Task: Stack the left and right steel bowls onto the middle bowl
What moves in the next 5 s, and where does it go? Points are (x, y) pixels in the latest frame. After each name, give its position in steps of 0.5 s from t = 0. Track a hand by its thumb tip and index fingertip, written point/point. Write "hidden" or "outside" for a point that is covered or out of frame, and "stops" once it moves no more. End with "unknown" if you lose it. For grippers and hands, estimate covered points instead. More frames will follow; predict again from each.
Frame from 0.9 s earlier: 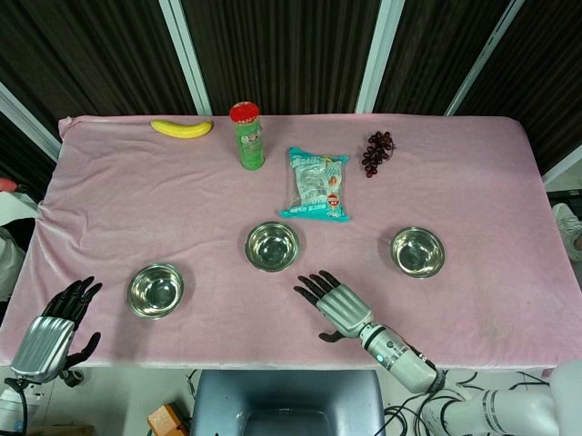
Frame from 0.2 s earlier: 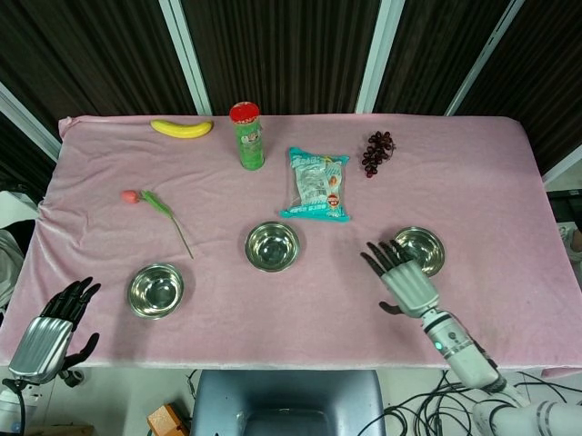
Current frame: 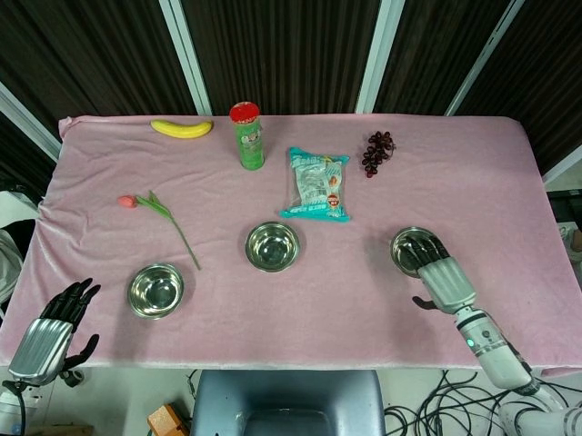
steel bowl: (417, 252) (417, 252) (436, 262) (409, 250) (323, 227) (272, 237) (272, 243) stops
steel bowl: (156, 291) (156, 291) (156, 291) (156, 291) (156, 291) (156, 291) (156, 291) (156, 291) (156, 291) (161, 284) (175, 266)
left robot hand: (96, 336)/(99, 286) (97, 334)/(100, 285) (96, 335)/(99, 286) (89, 336)/(90, 286) (82, 334)/(81, 284) (78, 334)/(77, 284) (91, 335)/(92, 285) (122, 333)/(129, 288) (155, 325)/(164, 292) (155, 310)/(159, 293) (165, 292)/(167, 281)
right robot hand: (414, 298)/(401, 248) (424, 292)/(419, 260) (420, 282)/(420, 255) (388, 263)/(391, 243) (305, 247)/(302, 221) (260, 259)/(250, 233) (272, 274)/(255, 245) (342, 302)/(327, 261) (434, 334)/(426, 281) (445, 340)/(439, 285) (456, 342)/(454, 286)

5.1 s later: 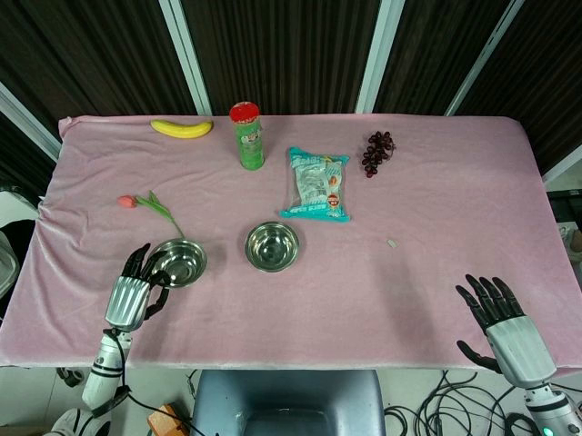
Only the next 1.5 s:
steel bowl: (177, 263) (230, 228) (273, 245) (272, 246)
left robot hand: (166, 288)/(168, 279) (218, 252)/(219, 243) (260, 267)/(262, 257) (249, 275)/(257, 240)
right robot hand: (458, 342)/(457, 286) (479, 340)/(485, 283) (492, 337)/(501, 281) (491, 339)/(502, 282)

